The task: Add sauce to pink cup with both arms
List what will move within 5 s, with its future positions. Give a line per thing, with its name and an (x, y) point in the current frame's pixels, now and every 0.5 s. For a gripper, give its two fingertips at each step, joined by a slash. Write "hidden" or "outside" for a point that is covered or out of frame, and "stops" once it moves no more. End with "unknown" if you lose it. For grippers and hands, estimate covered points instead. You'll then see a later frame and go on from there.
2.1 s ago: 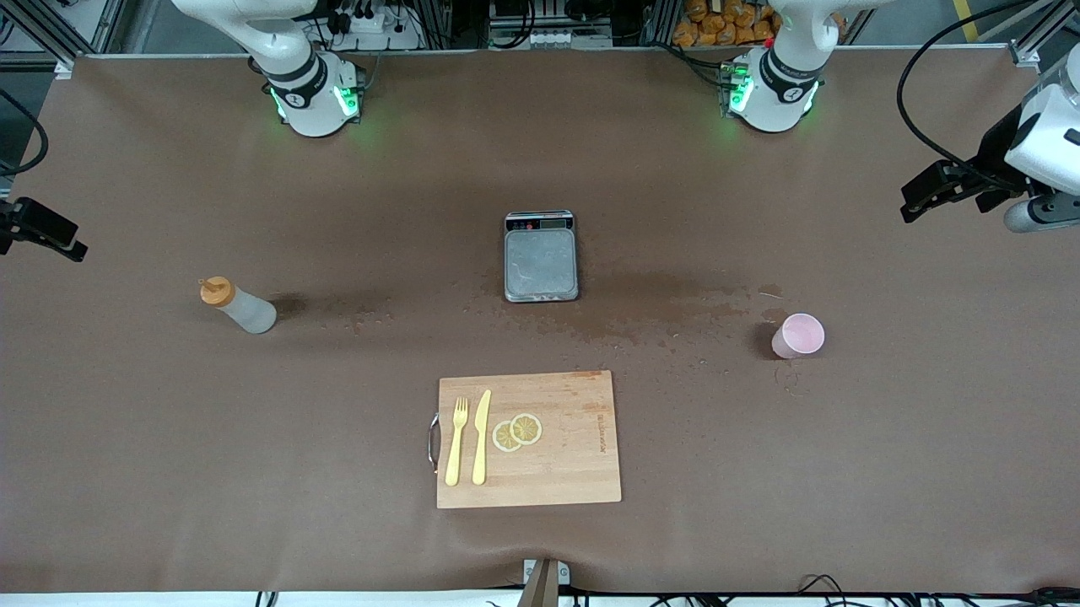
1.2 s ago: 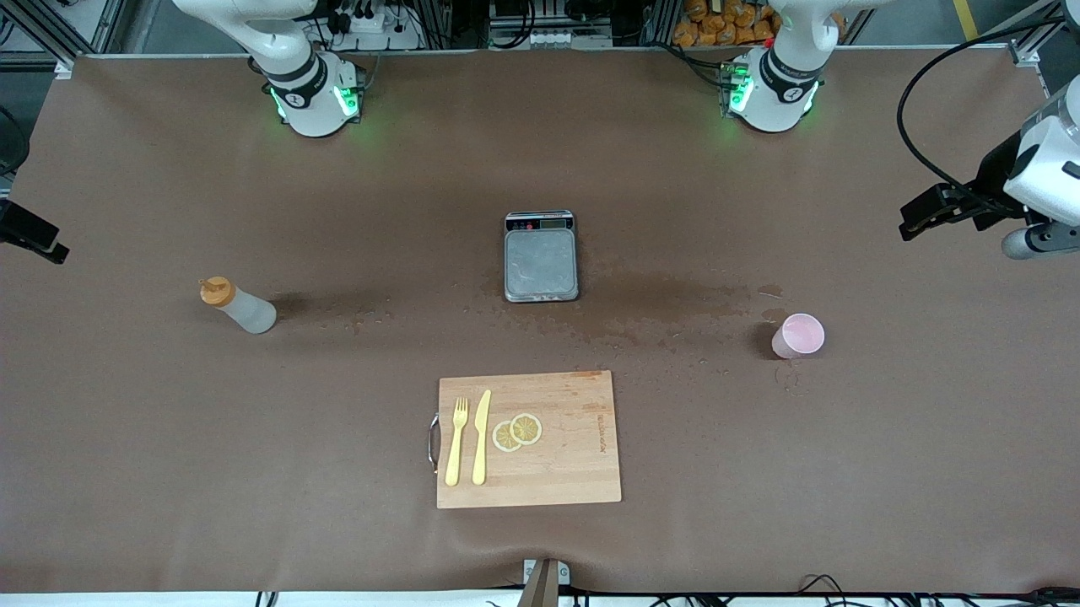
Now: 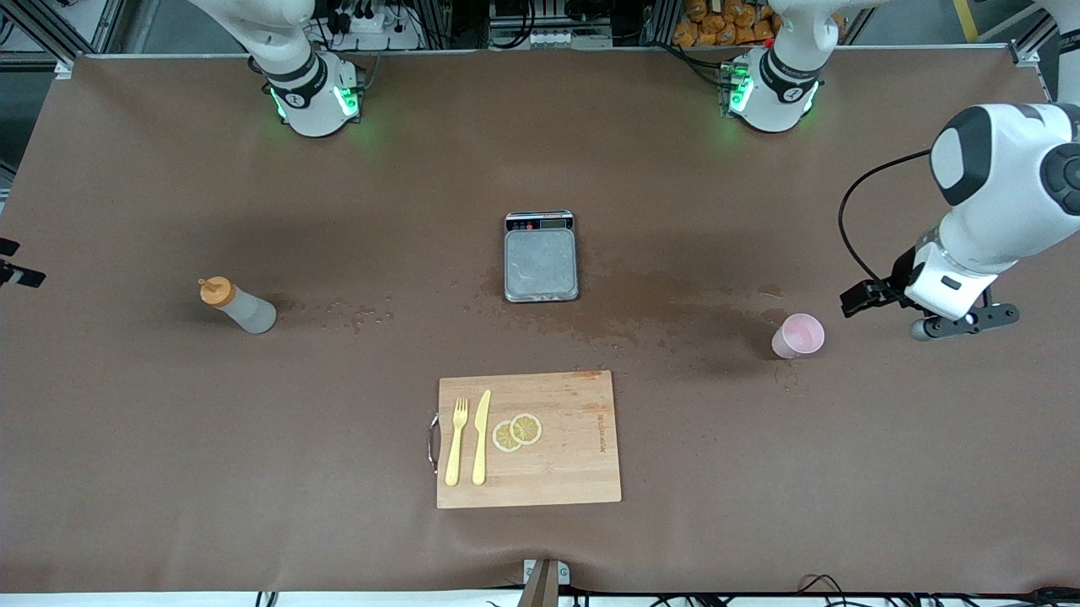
pink cup: (798, 336) (798, 336) (798, 336) (798, 336) (798, 336) (799, 335) (800, 335) (789, 340) (747, 334) (682, 310) (604, 272)
robot's left gripper: (847, 313)/(899, 303) (827, 322)/(874, 313) (818, 329)/(863, 320) (811, 332)/(853, 323) (804, 332)/(841, 324) (810, 331)/(827, 327) (817, 332)/(818, 331) (811, 339)/(812, 339) (765, 332)/(766, 331) (700, 311)/(701, 311) (617, 263)/(619, 262)
robot's right gripper: (16, 251)/(40, 280) (73, 245)/(72, 286) (117, 266)/(108, 311) (167, 284)/(159, 329) (189, 291)/(183, 336) (209, 294)/(205, 338) (228, 296)/(226, 340) (237, 296)/(235, 338) (241, 294)/(241, 335) (246, 301)/(246, 325) (248, 299)/(248, 325)

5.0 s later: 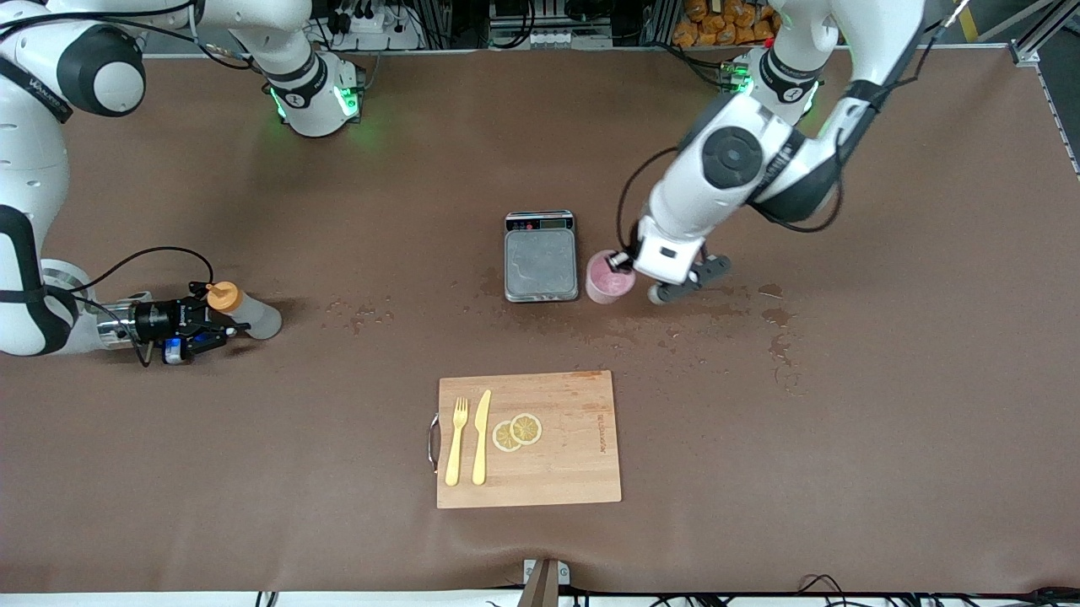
sauce bottle with orange cap: (246, 312) (248, 310) (248, 310) (241, 317) (259, 312) (294, 307) (326, 307) (361, 300) (408, 289) (430, 275) (435, 249)
pink cup: (609, 277) (551, 228) (547, 236) (541, 243) (537, 250) stops
robot's left gripper: (625, 269)/(626, 268) (565, 214)/(566, 214) (559, 223)/(561, 222) (554, 230)/(555, 229) (549, 236)/(550, 235) (549, 241)/(551, 240) (544, 260)/(571, 243) (579, 271)/(617, 242) (652, 299)/(694, 266) (760, 335)/(809, 308) (807, 339)/(861, 317)
robot's right gripper: (248, 299)/(248, 325) (250, 297)/(251, 324) (250, 302)/(251, 319) (240, 308)/(243, 326) (259, 298)/(266, 319) (289, 292)/(297, 313) (324, 291)/(330, 313) (356, 285)/(360, 306) (393, 273)/(395, 295) (414, 259)/(413, 280) (415, 233)/(413, 254)

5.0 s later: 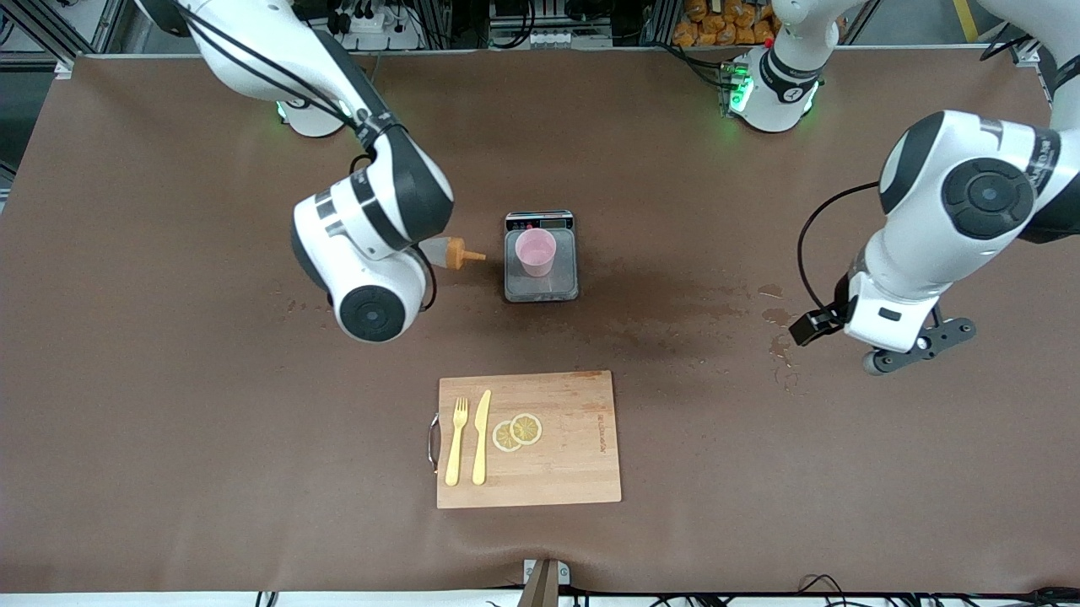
sauce bottle with orange cap: (434, 251) (448, 228) (452, 222) (453, 222) (454, 223) (429, 232) (380, 254) (298, 256) (236, 252) (194, 260) (190, 274)
robot's left gripper: (803, 340)/(856, 317) (841, 317)/(900, 297) (877, 279)/(942, 264) (914, 260)/(978, 248) (906, 255)/(971, 245) stops
robot's right gripper: (413, 235)/(411, 256) (425, 213)/(422, 234) (428, 211)/(424, 231) (425, 213)/(421, 233) (424, 214)/(420, 233) (405, 227)/(402, 246) (359, 242)/(361, 262) (281, 245)/(288, 266) (234, 243)/(244, 263) (192, 247)/(202, 267) (187, 265)/(194, 283)

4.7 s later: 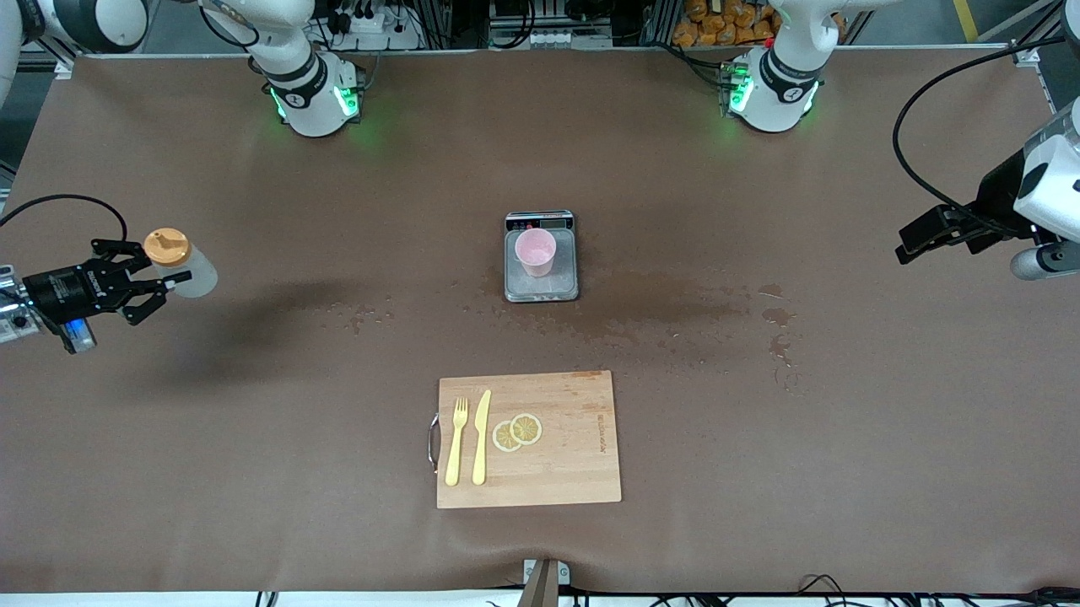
sauce bottle with orange cap: (182, 265) (196, 282) (215, 288) (232, 293) stops
robot's right gripper: (182, 254)/(190, 273) (196, 273)/(202, 289) (217, 280)/(221, 296) (231, 283)/(235, 300) (226, 276)/(235, 310) (199, 281)/(210, 321) (163, 285)/(176, 327) (141, 279)/(161, 322) (131, 271)/(158, 313) (123, 263)/(159, 298) (134, 255)/(181, 286)

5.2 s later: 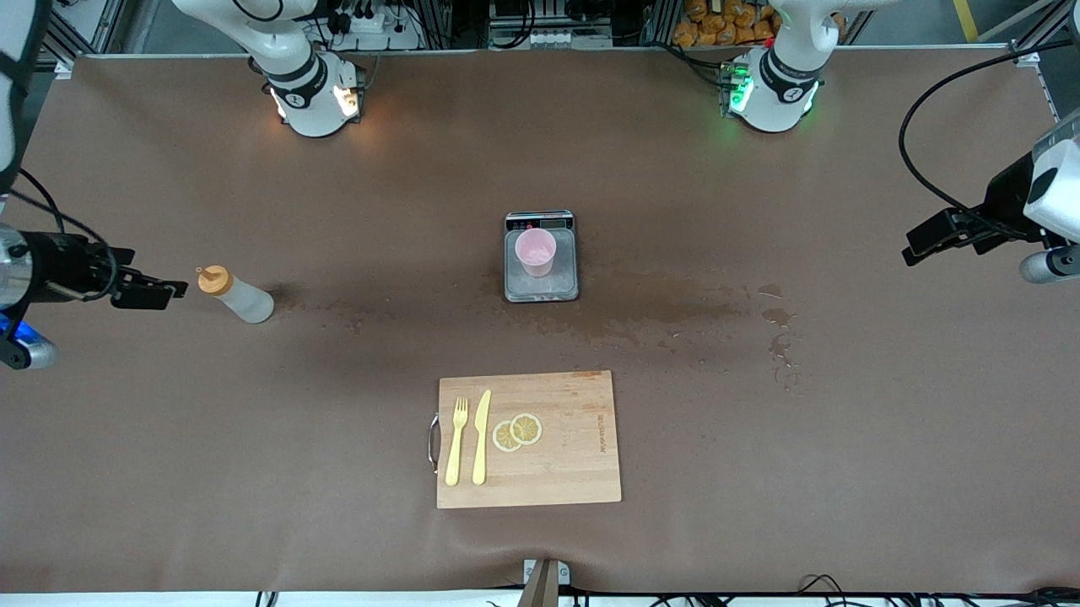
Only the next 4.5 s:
robot's right gripper: (134, 257)/(183, 287) (121, 242)/(180, 261) (57, 221)/(122, 233) outside/(58, 193) (8, 203)/(74, 213) (10, 206)/(78, 215) (14, 207)/(81, 216) (14, 210)/(82, 218) (26, 220)/(90, 232) (29, 222)/(94, 232)

